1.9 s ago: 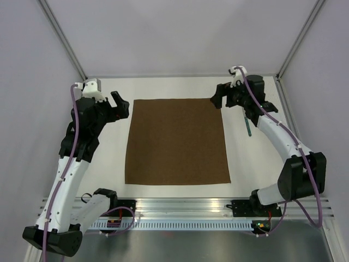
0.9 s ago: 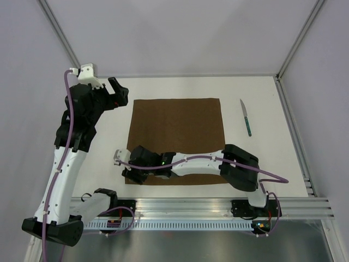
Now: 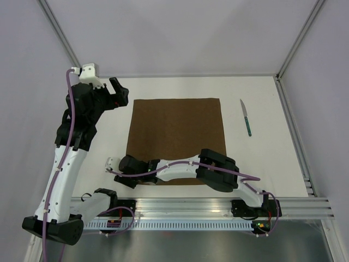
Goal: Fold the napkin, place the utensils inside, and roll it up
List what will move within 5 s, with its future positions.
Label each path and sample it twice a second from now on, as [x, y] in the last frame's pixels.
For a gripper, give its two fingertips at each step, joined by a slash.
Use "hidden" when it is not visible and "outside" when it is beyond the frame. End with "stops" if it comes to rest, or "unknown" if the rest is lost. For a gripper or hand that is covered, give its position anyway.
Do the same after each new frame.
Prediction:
brown cloth napkin: [177, 142] [175, 144] [171, 146] [169, 146] [176, 140] [181, 137] [183, 136] [184, 136] [185, 135] [187, 133] [187, 131]
robot's left gripper: [107, 92]/[127, 90] [108, 93]/[127, 90] [107, 93]/[127, 90] [106, 93]/[127, 90] [105, 88]/[125, 85] [106, 86]/[126, 84] [108, 86]/[128, 84] [110, 86]/[130, 84] stops
robot's right gripper: [125, 183]/[127, 176] [125, 179]/[125, 178] [111, 171]/[111, 171] [128, 147]/[128, 147] [161, 120]/[161, 120] [180, 111]/[180, 111] [194, 106]/[194, 106] [200, 104]/[200, 104] [204, 105]/[204, 105] [205, 102]/[205, 102] [205, 100]/[205, 100]

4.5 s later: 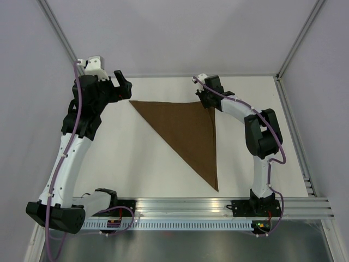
brown cloth napkin: [187, 133] [187, 131] [188, 130] [189, 128] stops
robot's left gripper: [111, 86]/[130, 83] [111, 86]/[131, 84] [111, 86]/[131, 83] [111, 85]/[131, 83] [111, 85]/[131, 83] [112, 85]/[131, 83] [114, 89]/[133, 87] [122, 98]/[139, 95] [134, 110]/[148, 106] [136, 109]/[150, 105] [136, 109]/[150, 105]
robot's right gripper: [205, 102]/[205, 102] [205, 100]/[205, 100] [204, 97]/[204, 97] [205, 95]/[205, 95] [205, 92]/[205, 92] [205, 94]/[205, 94] [206, 99]/[208, 97] [211, 99]/[217, 96] [255, 117]/[262, 116] [248, 122]/[255, 121] [246, 122]/[254, 121]

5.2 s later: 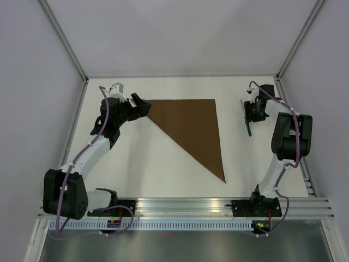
knife with green handle: [246, 118] [246, 118] [245, 119] [227, 114] [193, 117] [175, 132] [175, 134] stops
robot's left gripper: [136, 109]/[150, 105] [137, 110]/[150, 106] [137, 107]/[150, 103] [134, 99]/[148, 94] [127, 91]/[142, 87] [126, 94]/[141, 89] stops
robot's right gripper: [246, 122]/[253, 121] [247, 121]/[249, 121] [248, 122]/[248, 122] [234, 113]/[234, 113] [191, 120]/[191, 120] [178, 133]/[178, 133] [179, 136]/[179, 136] stops

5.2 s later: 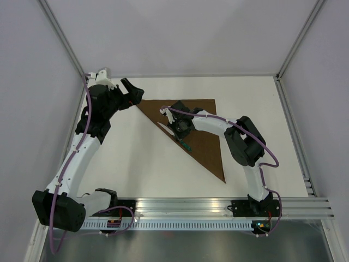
robot's left gripper: [127, 96]/[142, 91] [128, 92]/[143, 89] [168, 114]/[185, 124] [205, 165]/[211, 182] [219, 175]/[223, 189] [222, 179]/[224, 190] [223, 178]/[226, 187] [223, 176]/[225, 183] [224, 179]/[224, 180] [225, 178]/[225, 178] [221, 160]/[221, 160]
robot's right gripper: [178, 139]/[178, 139] [174, 139]/[179, 134] [215, 94]/[223, 93] [236, 93]/[243, 94] stops

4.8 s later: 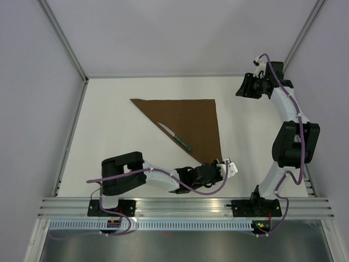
brown cloth napkin: [190, 127] [188, 124] [185, 122] [182, 120] stops
robot's left gripper: [226, 168]/[226, 168] [205, 142]/[205, 142] [181, 125]/[181, 125] [168, 122]/[168, 122] [165, 122]/[165, 122] [163, 123]/[163, 123] [156, 122]/[166, 121] [129, 103]/[139, 96] [128, 107]/[135, 100] [130, 106]/[135, 100] [132, 103]/[135, 101]
robot's right gripper: [237, 94]/[243, 95] [237, 94]/[243, 95] [234, 95]/[241, 96] [231, 96]/[237, 97] [229, 97]/[235, 98] [228, 98]/[235, 99] [228, 98]/[234, 99] [226, 99]/[233, 99] stops

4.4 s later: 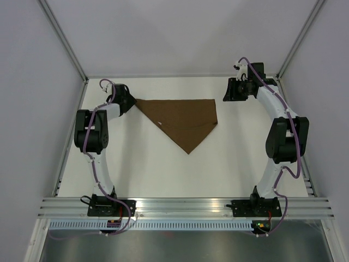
brown cloth napkin: [182, 119] [183, 119] [183, 119] [184, 120] [186, 121] [189, 122] [192, 124] stops
robot's left gripper: [130, 106]/[135, 101] [132, 104]/[135, 100] [135, 102]/[135, 102] [140, 98]/[140, 98] [155, 95]/[155, 95] [177, 110]/[177, 110] [185, 126]/[185, 126] [190, 139]/[190, 139] [188, 142]/[190, 144] [186, 145]/[188, 146] [186, 141]/[190, 145]
robot's right gripper: [224, 99]/[230, 99] [224, 99]/[230, 99] [224, 99]/[230, 99] [224, 100]/[230, 100] [222, 106]/[227, 105] [221, 106]/[227, 105] [220, 107]/[226, 106] [218, 109]/[224, 108] [217, 110]/[223, 108] [215, 111]/[221, 109] [214, 111]/[220, 109]

